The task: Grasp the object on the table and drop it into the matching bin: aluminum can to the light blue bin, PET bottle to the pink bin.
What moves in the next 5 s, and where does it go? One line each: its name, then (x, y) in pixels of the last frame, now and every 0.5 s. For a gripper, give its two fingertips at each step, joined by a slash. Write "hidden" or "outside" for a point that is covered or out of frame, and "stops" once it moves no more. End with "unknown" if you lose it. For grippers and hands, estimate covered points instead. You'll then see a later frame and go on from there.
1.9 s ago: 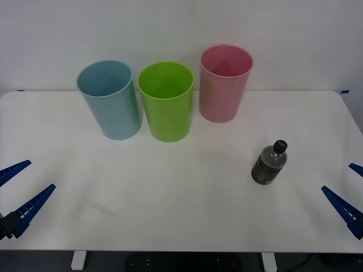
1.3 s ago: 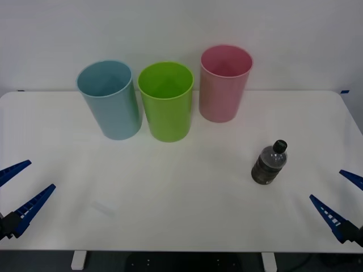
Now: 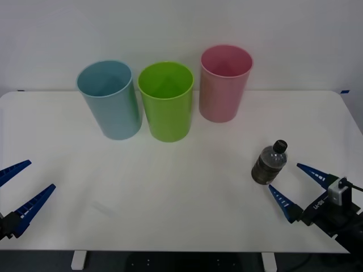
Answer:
PET bottle of dark drink with black cap: (269, 163) (269, 163) (269, 163) (269, 163) (269, 162) (268, 161) (271, 153) (274, 131) (278, 101) (275, 63) (264, 35)
robot's right gripper: (272, 186)/(298, 166) (257, 179)/(283, 161) (250, 173)/(276, 156) (246, 169)/(272, 152) (250, 166)/(271, 153) (258, 159)/(264, 155) (258, 151)/(265, 148) (260, 133)/(266, 130) (262, 101)/(268, 98) (258, 61)/(265, 58) (249, 31)/(255, 29)

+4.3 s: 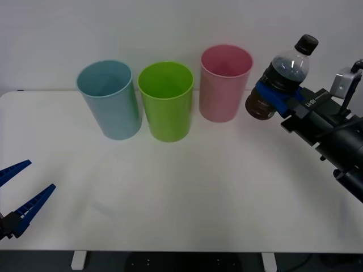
PET bottle of dark drink with black cap: (280, 79) (270, 44) (258, 26) (241, 24) (236, 25) (229, 49) (224, 79) (223, 87) stops
robot's right gripper: (262, 78)/(268, 76) (252, 42)/(259, 40) (242, 26)/(248, 24) (228, 25)/(235, 23) (223, 25)/(230, 23) (214, 28)/(240, 20) (213, 30)/(243, 20) (226, 40)/(256, 28) (244, 64)/(273, 48) (266, 98)/(292, 76) (279, 131)/(305, 107)

